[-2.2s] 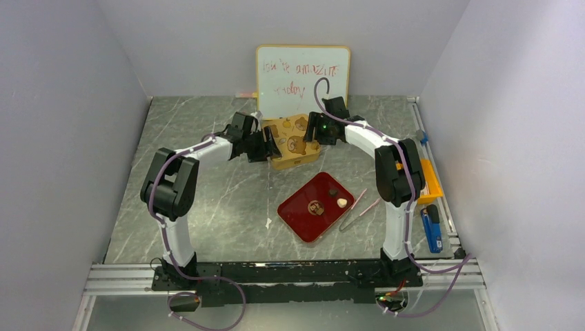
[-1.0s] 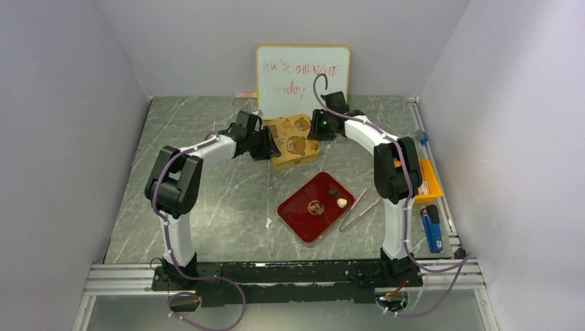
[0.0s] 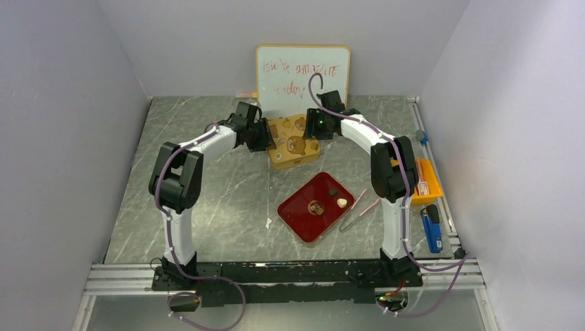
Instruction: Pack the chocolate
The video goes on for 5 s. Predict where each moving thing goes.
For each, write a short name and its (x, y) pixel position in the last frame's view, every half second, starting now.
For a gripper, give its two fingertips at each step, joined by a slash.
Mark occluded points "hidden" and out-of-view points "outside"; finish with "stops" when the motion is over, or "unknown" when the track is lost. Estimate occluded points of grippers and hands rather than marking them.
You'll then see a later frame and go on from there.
robot's left gripper: (265, 149)/(274, 147) (263, 147)/(272, 144) (259, 145)/(268, 142) (257, 145)/(268, 141) (254, 144)/(266, 140) (251, 138)/(264, 134) (251, 131)/(263, 127) (252, 125)/(264, 120) (256, 127)/(265, 123) stops
robot's right gripper: (304, 138)/(315, 139) (301, 142)/(313, 143) (296, 149)/(308, 149) (293, 150)/(307, 150) (292, 148)/(307, 148) (291, 140)/(306, 140) (291, 133)/(305, 134) (291, 127)/(305, 128) stops

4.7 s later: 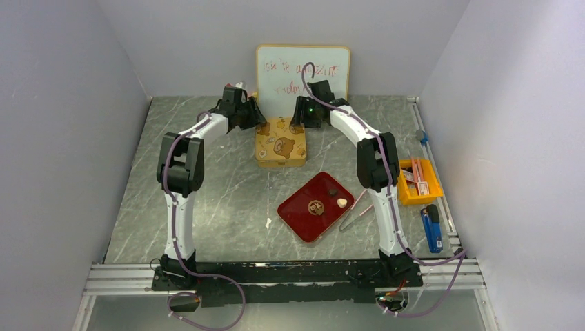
robot's left gripper: (257, 127)/(266, 124) (257, 127)/(266, 124) (256, 127)/(269, 122) (250, 126)/(264, 121) (238, 121)/(252, 117) (235, 113)/(248, 110) (237, 126)/(249, 124) (238, 138)/(250, 136) (244, 151)/(256, 149) (244, 150)/(256, 148) (244, 143)/(256, 141)
robot's right gripper: (292, 127)/(304, 129) (293, 127)/(304, 129) (291, 125)/(306, 127) (294, 123)/(309, 125) (301, 120)/(316, 121) (300, 114)/(313, 114) (320, 122)/(325, 123) (312, 131)/(317, 131) (307, 132)/(312, 132) (307, 133)/(312, 132) (308, 137)/(313, 137)

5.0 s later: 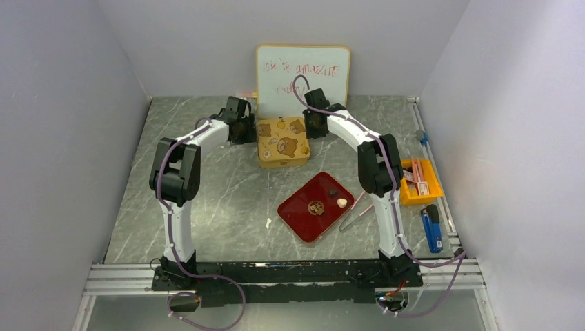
robot's left gripper: (244, 143)/(256, 141) (241, 144)/(253, 142) (240, 143)/(252, 141) (229, 138)/(242, 135) (234, 134)/(249, 131) (247, 140)/(261, 139) (248, 144)/(262, 143) stops
robot's right gripper: (308, 137)/(313, 137) (308, 139)/(313, 139) (306, 144)/(311, 143) (307, 141)/(316, 140) (307, 136)/(319, 136) (305, 139)/(316, 139) (306, 140)/(317, 140) (311, 151)/(321, 151) (316, 158)/(318, 158) (308, 164)/(310, 163) (304, 163)/(306, 163)

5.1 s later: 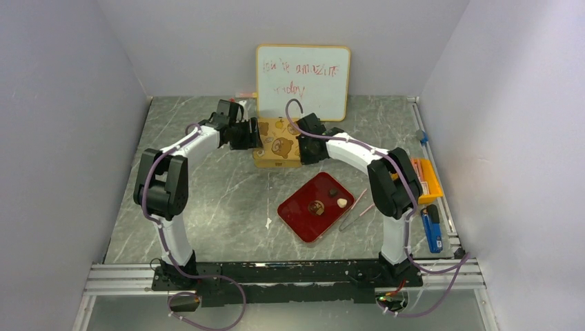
yellow tin with bear-print lid: (278, 143) (277, 142) (277, 142) (276, 142) (275, 142) (274, 142) (275, 141) (277, 141) (283, 141) (289, 141) (296, 141)
robot's left gripper: (248, 148)/(263, 146) (248, 148)/(262, 147) (248, 147)/(260, 145) (248, 147)/(259, 145) (248, 147)/(259, 145) (249, 146)/(260, 144) (252, 144)/(261, 142) (254, 143)/(264, 142) (259, 143)/(267, 142) (266, 143)/(272, 141) (274, 147)/(278, 146)
robot's right gripper: (303, 162)/(305, 162) (303, 162)/(305, 162) (303, 163)/(310, 162) (313, 145)/(321, 145) (305, 144)/(312, 144) (300, 141)/(307, 141) (301, 141)/(307, 141) (302, 141)/(309, 141) (307, 142)/(313, 142) (316, 145)/(322, 144) (322, 142)/(329, 143)

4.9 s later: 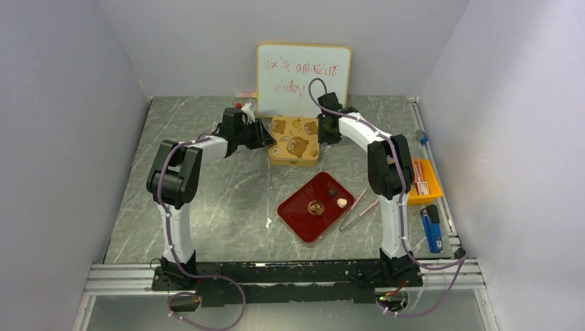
yellow tin with bear-print lid: (294, 141) (300, 142) (304, 143) stops
robot's left gripper: (272, 146)/(276, 144) (277, 150)/(281, 149) (280, 152)/(283, 151) (280, 153)/(283, 152) (280, 153)/(283, 152) (281, 153)/(283, 152) (280, 153)/(283, 152) (278, 152)/(282, 151) (269, 150)/(279, 146) (255, 155)/(265, 151) (255, 156)/(265, 151)
robot's right gripper: (321, 143)/(327, 143) (326, 139)/(333, 141) (328, 133)/(337, 135) (330, 114)/(331, 114) (321, 115)/(321, 115) (316, 121)/(316, 121) (317, 119)/(318, 119) (318, 116)/(320, 116) (320, 112)/(325, 113) (334, 127)/(339, 127) (337, 137)/(341, 137)

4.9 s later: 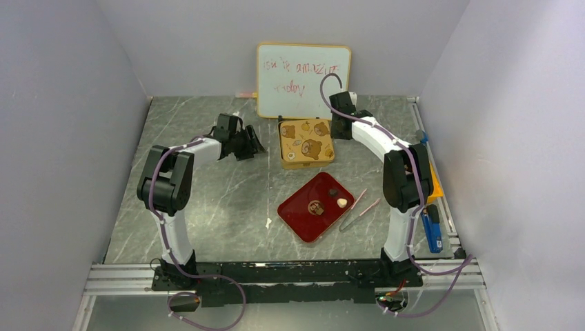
robot's left gripper: (254, 156)/(265, 151) (261, 156)/(271, 151) (265, 154)/(275, 150) (265, 153)/(276, 149) (266, 153)/(276, 149) (265, 155)/(276, 151) (266, 155)/(277, 151) (266, 153)/(277, 149) (265, 152)/(276, 148) (263, 149)/(274, 146) (258, 147)/(269, 143)
robot's right gripper: (337, 135)/(342, 136) (332, 139)/(336, 140) (327, 140)/(331, 140) (326, 138)/(330, 138) (326, 135)/(330, 135) (339, 132)/(342, 132) (330, 142)/(333, 142) (327, 136)/(330, 136) (326, 137)/(329, 137) (325, 138)/(327, 138) (320, 141)/(323, 141)

